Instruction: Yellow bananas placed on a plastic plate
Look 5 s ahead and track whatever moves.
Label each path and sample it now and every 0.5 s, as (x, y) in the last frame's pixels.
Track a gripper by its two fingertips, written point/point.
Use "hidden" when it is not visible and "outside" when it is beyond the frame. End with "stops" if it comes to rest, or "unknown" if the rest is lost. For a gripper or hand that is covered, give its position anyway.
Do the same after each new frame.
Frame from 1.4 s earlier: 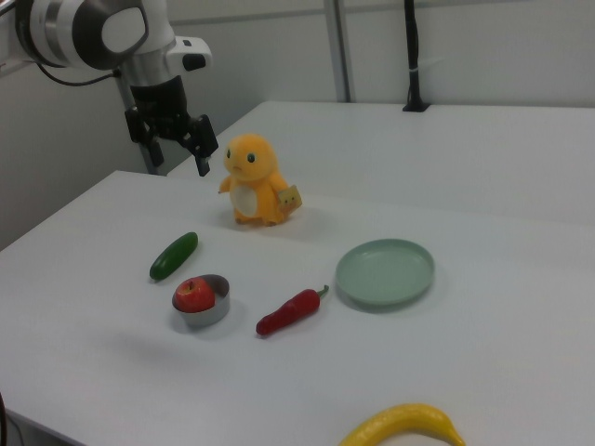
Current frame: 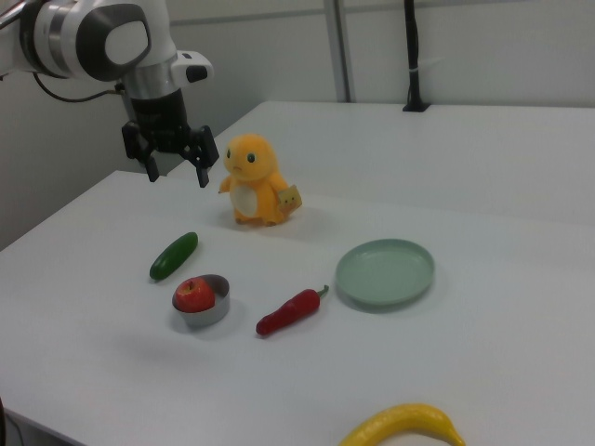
yellow banana: (402, 427) (402, 427) (402, 427) (402, 427) (402, 427) (402, 427) (402, 427) (404, 412) (406, 397) (406, 376) (399, 313)
gripper: (204, 185)/(158, 180) (201, 197)/(153, 196) (243, 210)/(194, 207) (319, 256)/(270, 243) (363, 342)/(316, 321) (398, 396)/(351, 372) (414, 419)/(370, 395) (409, 432)/(378, 415) (402, 431)/(387, 423) (406, 374)/(391, 367) (386, 279)/(375, 271)

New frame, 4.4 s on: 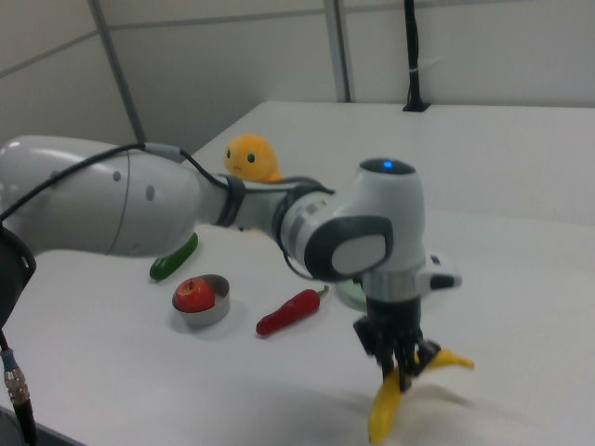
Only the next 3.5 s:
yellow banana: (407, 385) (400, 322) (392, 259) (389, 250) (388, 257) (387, 264) stops
gripper: (407, 392)/(393, 385) (389, 290)/(378, 282) (391, 246)/(383, 237) (389, 252)/(381, 243) (391, 261)/(372, 239) (384, 223)/(359, 196) (309, 165)/(282, 138) (228, 167)/(199, 144)

